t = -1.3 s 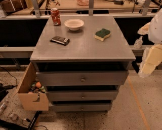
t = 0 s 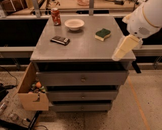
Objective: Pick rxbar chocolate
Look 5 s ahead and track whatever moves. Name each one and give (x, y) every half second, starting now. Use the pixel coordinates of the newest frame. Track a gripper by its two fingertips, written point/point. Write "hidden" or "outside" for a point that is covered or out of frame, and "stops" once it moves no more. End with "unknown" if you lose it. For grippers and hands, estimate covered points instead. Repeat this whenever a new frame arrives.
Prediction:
robot gripper: (115, 59)/(123, 20) (102, 48)/(115, 12) (95, 42)/(109, 9) (88, 38)/(101, 8) (80, 35)/(93, 10) (72, 38)/(85, 15) (63, 43)/(76, 22) (62, 44)/(75, 23) (59, 46)/(72, 26) (56, 48)/(68, 31) (55, 47)/(64, 34)

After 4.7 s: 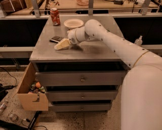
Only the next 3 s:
black chocolate RXBAR: (60, 41) (60, 41) (59, 41) (59, 41) (58, 42) (60, 36) (63, 30)
robot gripper: (56, 48)/(67, 32) (55, 47)/(63, 35) (55, 45)/(61, 36) (56, 44)/(60, 37) (56, 43)/(60, 38) (58, 38)/(62, 31) (60, 32)/(65, 25)

